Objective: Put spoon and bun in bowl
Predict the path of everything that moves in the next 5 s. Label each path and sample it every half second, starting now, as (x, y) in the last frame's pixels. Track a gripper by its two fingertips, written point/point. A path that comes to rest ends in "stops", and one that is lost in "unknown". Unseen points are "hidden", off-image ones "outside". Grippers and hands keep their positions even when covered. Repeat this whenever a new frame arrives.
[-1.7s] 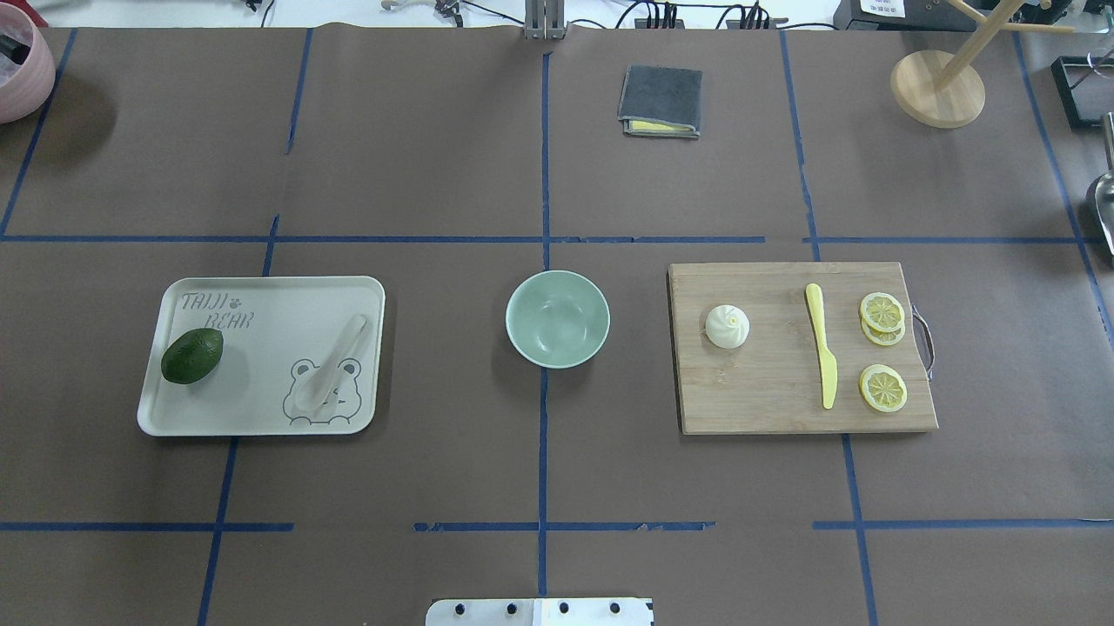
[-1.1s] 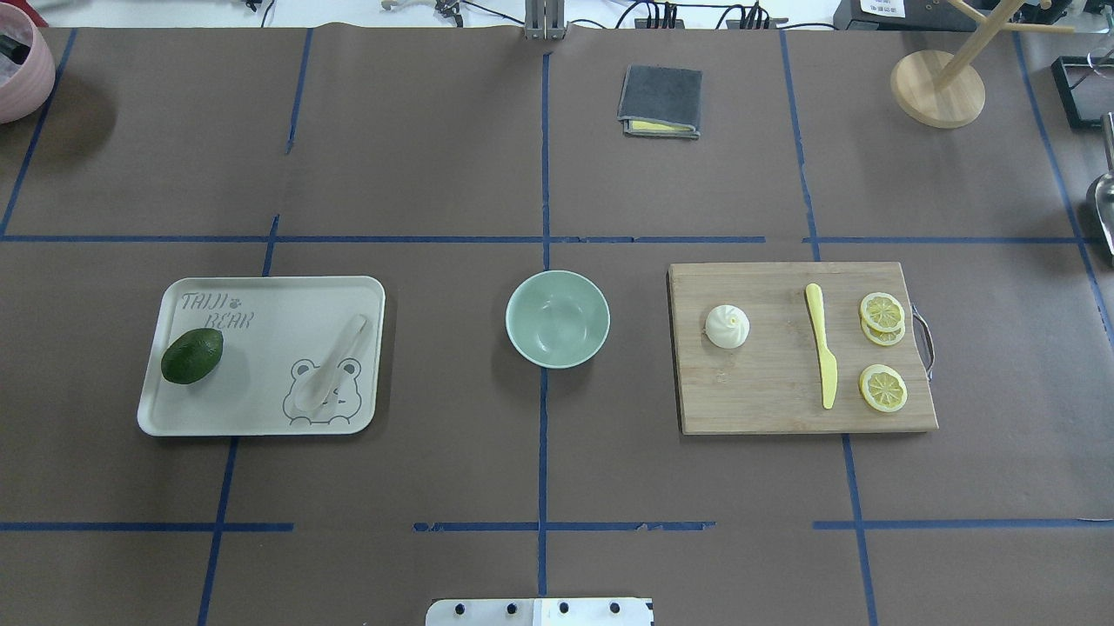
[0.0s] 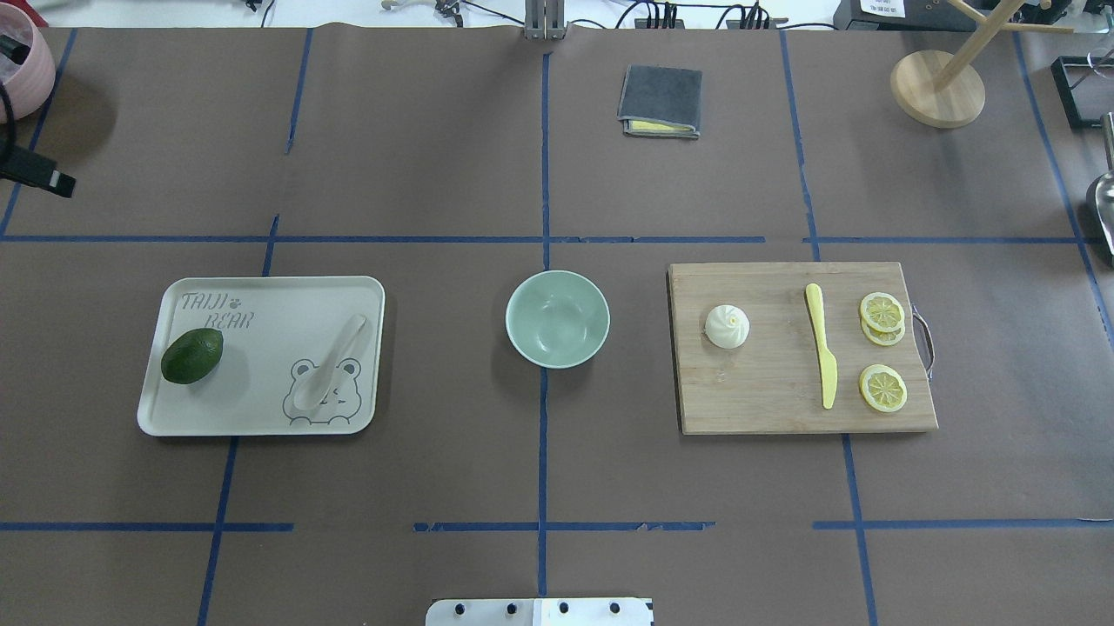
robot's left gripper: outside/(65, 186) (176, 234)/(247, 237) (265, 285)/(332, 284) (285, 313)/(344, 314) (303, 333)/(357, 336) (309, 337)/(357, 341) (312, 343)/(358, 347) (319, 357)/(362, 361) (328, 359)/(357, 362) (340, 360)/(350, 361) (342, 354)/(346, 355)
robot's right gripper: outside (1075, 144)/outside (976, 177)/(1039, 193) (900, 204)/(964, 219) (866, 206)/(930, 222) (860, 205)/(925, 222) stops

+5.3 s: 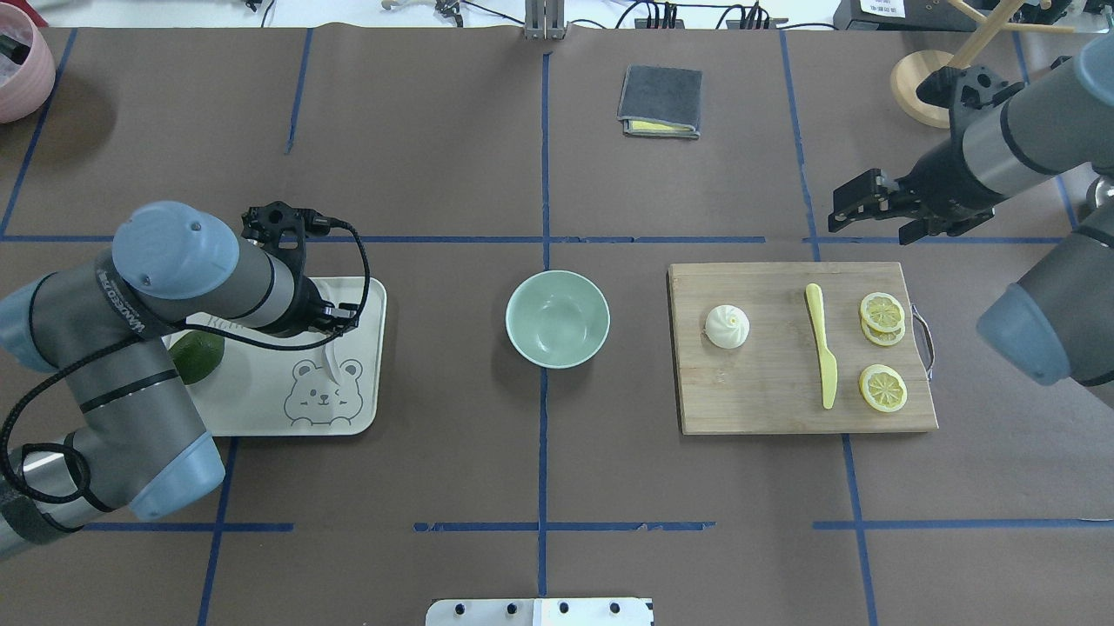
white soup spoon: (327, 348) (344, 306) (389, 291) (437, 281) (451, 276) (473, 271) (520, 269) (545, 280) (554, 305) stops
white steamed bun: (726, 325) (726, 325) (726, 325) (726, 325) (726, 326) (731, 330) (744, 313) (750, 303) (749, 300) (720, 291) (653, 290)
robot's left gripper: (336, 330)/(340, 331) (362, 270)/(366, 270) (418, 253)/(422, 252) (432, 258)/(436, 256) (443, 254)/(447, 252) (477, 249)/(481, 247) (509, 245)/(513, 243) (535, 265)/(539, 263) (526, 292)/(563, 275) (479, 262)/(539, 236) (359, 211)/(429, 196)
robot's right gripper: (834, 225)/(899, 236) (755, 278)/(820, 283) (699, 316)/(763, 317) (696, 317)/(758, 317) (711, 321)/(750, 321) (725, 321)/(737, 321) (738, 302)/(749, 303) (748, 291)/(755, 291) (747, 289)/(754, 289) (727, 280)/(734, 280) (653, 278)/(661, 278)

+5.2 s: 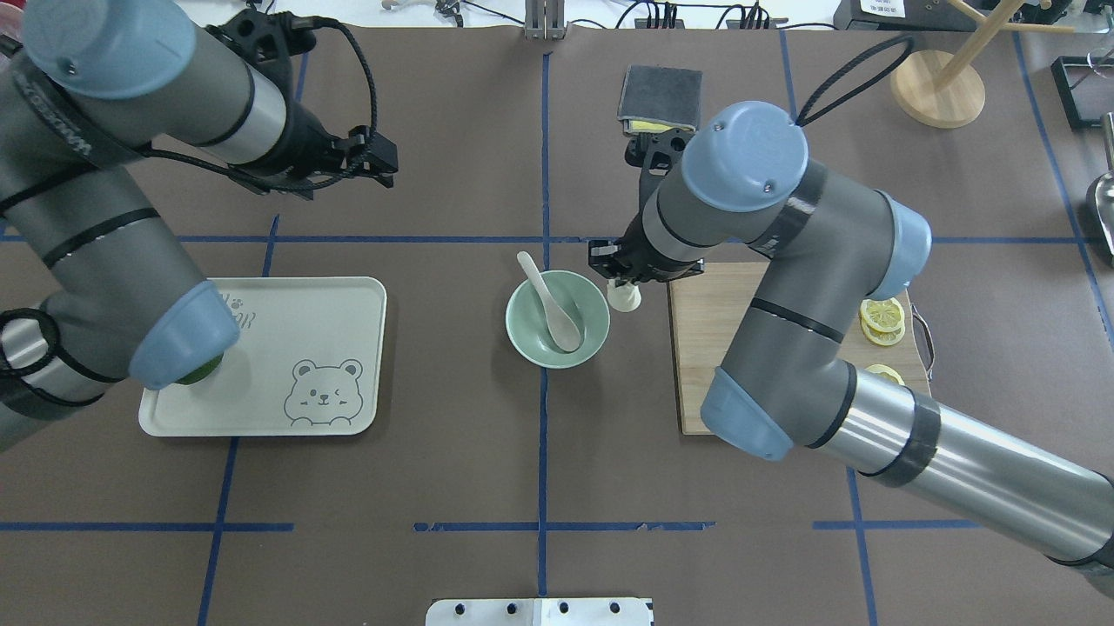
white steamed bun: (623, 294) (572, 303) stops
robot's left gripper: (311, 188)/(384, 177) (170, 135)/(249, 136) (62, 111)/(146, 126) outside/(33, 112) outside outside outside outside stops
robot's right gripper: (619, 281)/(627, 281) (566, 290)/(573, 291) (538, 285)/(585, 289) (519, 280)/(587, 287) (518, 280)/(586, 288) (596, 263)/(666, 266) (786, 222)/(856, 218) (1025, 227)/(1091, 213) outside outside outside

